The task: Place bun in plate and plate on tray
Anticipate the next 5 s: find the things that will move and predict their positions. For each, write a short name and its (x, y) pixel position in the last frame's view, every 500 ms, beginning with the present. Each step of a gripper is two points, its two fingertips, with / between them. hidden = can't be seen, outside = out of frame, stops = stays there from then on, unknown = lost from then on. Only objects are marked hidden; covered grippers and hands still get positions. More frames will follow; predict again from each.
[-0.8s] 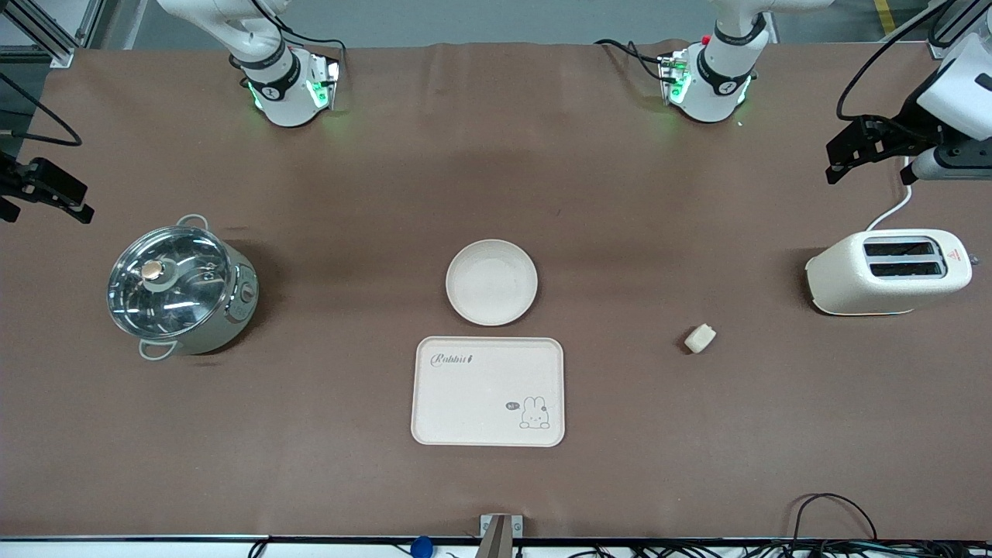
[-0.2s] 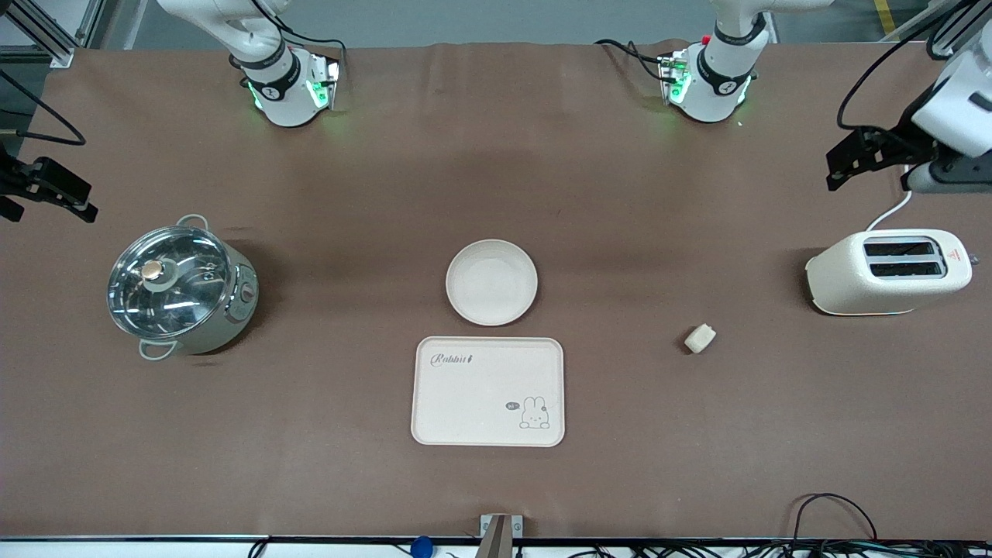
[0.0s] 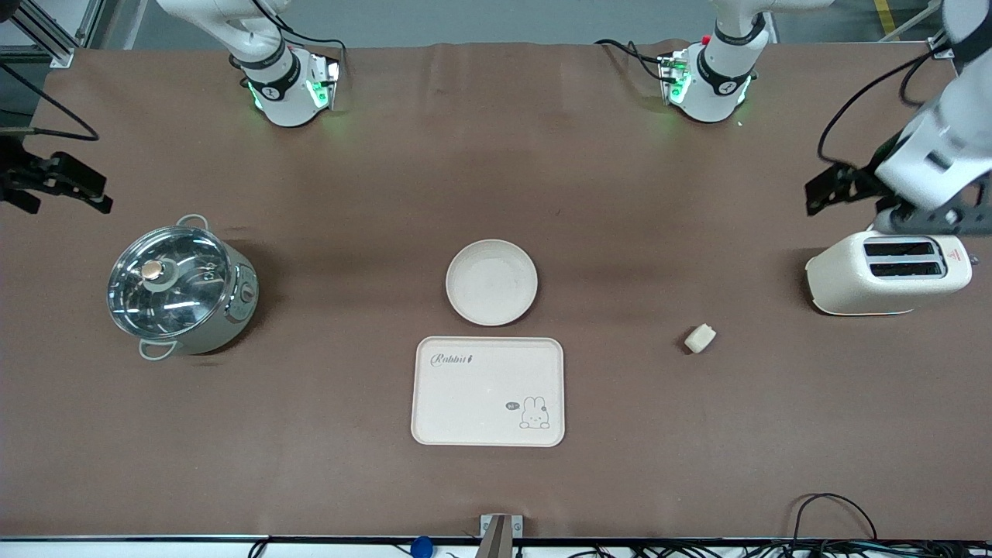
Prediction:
small pale bun: (701, 338) (701, 338) (701, 338) (701, 338) hidden hidden hidden hidden hidden hidden (485, 284)
robot's left gripper: (812, 210)/(876, 210) (756, 282)/(806, 271) (717, 331)/(757, 312) (686, 353)/(720, 331) (682, 358)/(712, 336) (693, 348)/(709, 335) (667, 326)/(679, 316) (570, 298)/(582, 286) (495, 293)/(506, 282) (474, 294)/(497, 269) (502, 309)/(529, 278)
robot's right gripper: (41, 208)/(108, 208) (144, 248)/(195, 245) (259, 271)/(301, 270) (361, 269)/(398, 272) (402, 271)/(437, 276) (426, 271)/(461, 277) (435, 276)/(459, 280) stops

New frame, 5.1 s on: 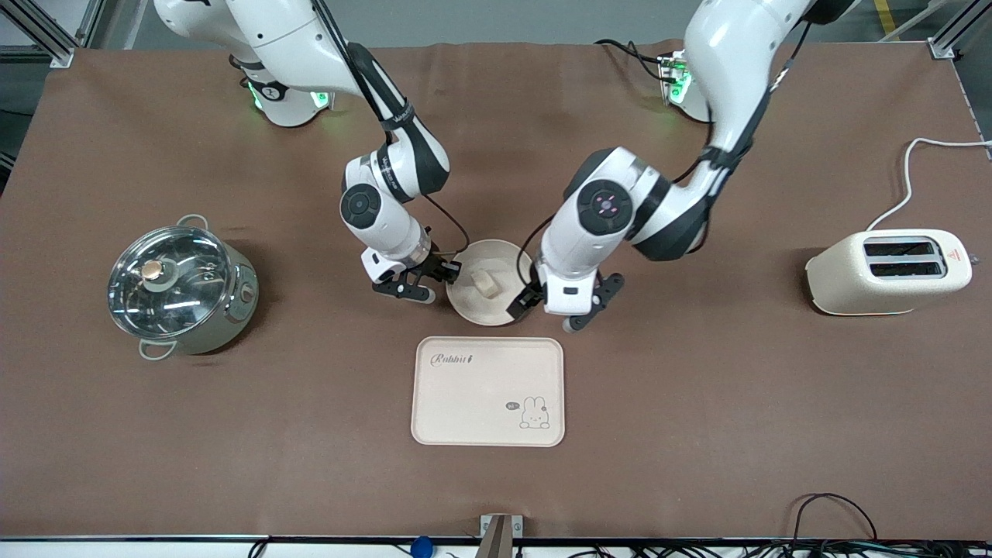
small pale bun: (485, 284) (482, 287) (486, 307) (470, 363) (465, 395) (472, 393) stops
round cream plate: (491, 282) (490, 288) (491, 304) (478, 360) (474, 394) (481, 396) stops
robot's left gripper: (515, 311)/(546, 280) (615, 294)/(663, 270) (723, 244)/(786, 228) (814, 208)/(884, 204) (822, 191)/(891, 189) (819, 195)/(888, 193) (818, 196)/(886, 194) (818, 196)/(886, 194) (819, 195)/(887, 193) (814, 191)/(882, 191) (812, 187)/(880, 187)
robot's right gripper: (440, 279)/(453, 281) (447, 280)/(449, 280) (451, 271)/(453, 271) (428, 335)/(429, 336) (428, 383)/(429, 383) (436, 380)/(437, 380) (442, 377)/(444, 378) (434, 371)/(454, 378) (372, 363)/(404, 375) (271, 338)/(318, 354) (101, 287)/(156, 302)

